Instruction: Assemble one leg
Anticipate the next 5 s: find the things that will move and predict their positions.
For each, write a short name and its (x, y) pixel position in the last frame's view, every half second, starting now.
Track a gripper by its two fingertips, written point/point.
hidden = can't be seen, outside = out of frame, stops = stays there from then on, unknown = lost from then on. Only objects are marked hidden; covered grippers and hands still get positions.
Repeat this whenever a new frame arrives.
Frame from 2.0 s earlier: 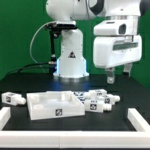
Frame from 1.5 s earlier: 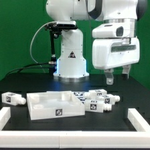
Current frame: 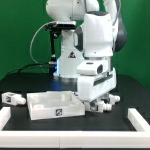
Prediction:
white table leg: (97, 106) (108, 104) (118, 102) (124, 102) (128, 103) stops
gripper: (95, 111)/(104, 105) (98, 110)/(102, 107) (127, 104)/(130, 102) (131, 105)/(133, 102) (133, 107)/(135, 104) (127, 101)/(132, 95) (88, 83)/(97, 78) (85, 84)/(95, 78) (49, 78)/(63, 72) (40, 84)/(54, 77) (29, 94)/(49, 88)

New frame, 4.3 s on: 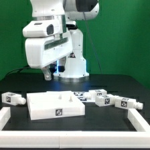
white square tabletop: (56, 105) (56, 105) (56, 105) (56, 105) (56, 105) (56, 105) (61, 106) (80, 105) (88, 111) (96, 116) (102, 119)
gripper: (49, 79)/(60, 73) (29, 95)/(47, 88) (29, 95)/(50, 89) (24, 99)/(45, 96) (17, 109)/(38, 106) (24, 109)/(33, 107) (34, 108)/(36, 108) (48, 108)/(50, 108) (50, 109)/(52, 109) (65, 122)/(67, 122) (69, 124)/(71, 124)

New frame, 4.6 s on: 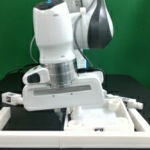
white square tabletop: (98, 117) (103, 120) (108, 122) stops
gripper: (65, 122)/(67, 122) (73, 125)/(75, 125) (74, 126)/(77, 126) (68, 113)/(88, 112) (70, 102)/(94, 101) (78, 91)/(97, 94) (86, 84)/(101, 89) (92, 87)/(103, 89) (91, 88)/(101, 91) (96, 89)/(106, 94) (97, 95)/(107, 100)

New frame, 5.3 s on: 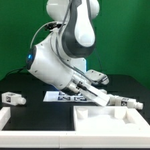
white table leg: (107, 100) (107, 99) (106, 93) (106, 84) (109, 81) (113, 79) (122, 82) (135, 89) (139, 95) (138, 100) (132, 104)
gripper: (97, 97)/(107, 103) (99, 99)/(104, 102) (96, 83)/(101, 85) (99, 81)/(105, 82) (99, 74)/(108, 73) (105, 73)/(116, 71) (123, 73)/(136, 71) (128, 78)/(141, 77) (130, 82)/(142, 81) (133, 88)/(144, 88) (127, 93)/(138, 93)

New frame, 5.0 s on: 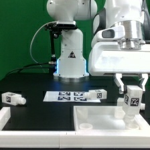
white table leg: (132, 104) (134, 105) (133, 109) (135, 111) (134, 112) stops
gripper: (127, 93)/(138, 93) (128, 95)/(140, 95) (127, 98)/(138, 98) (129, 101)/(140, 101) (127, 102)/(141, 102) (122, 102)/(146, 102) (118, 99)/(144, 98) (121, 99)/(148, 99) (128, 99)/(140, 100) (130, 99)/(142, 101) (132, 99)/(138, 102)

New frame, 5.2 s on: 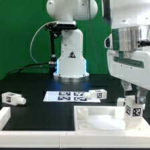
white table leg: (134, 113) (134, 113) (134, 113) (137, 112) (133, 113) stops
gripper: (131, 99)/(138, 102) (121, 101)/(148, 104) (128, 106)/outside (132, 105)/(146, 105) (129, 106)/(140, 108) (133, 106)/(140, 109) (122, 105)/(147, 109) (122, 107)/(149, 107) (126, 107)/(145, 107) (127, 108)/(139, 109) (132, 108)/(136, 111)

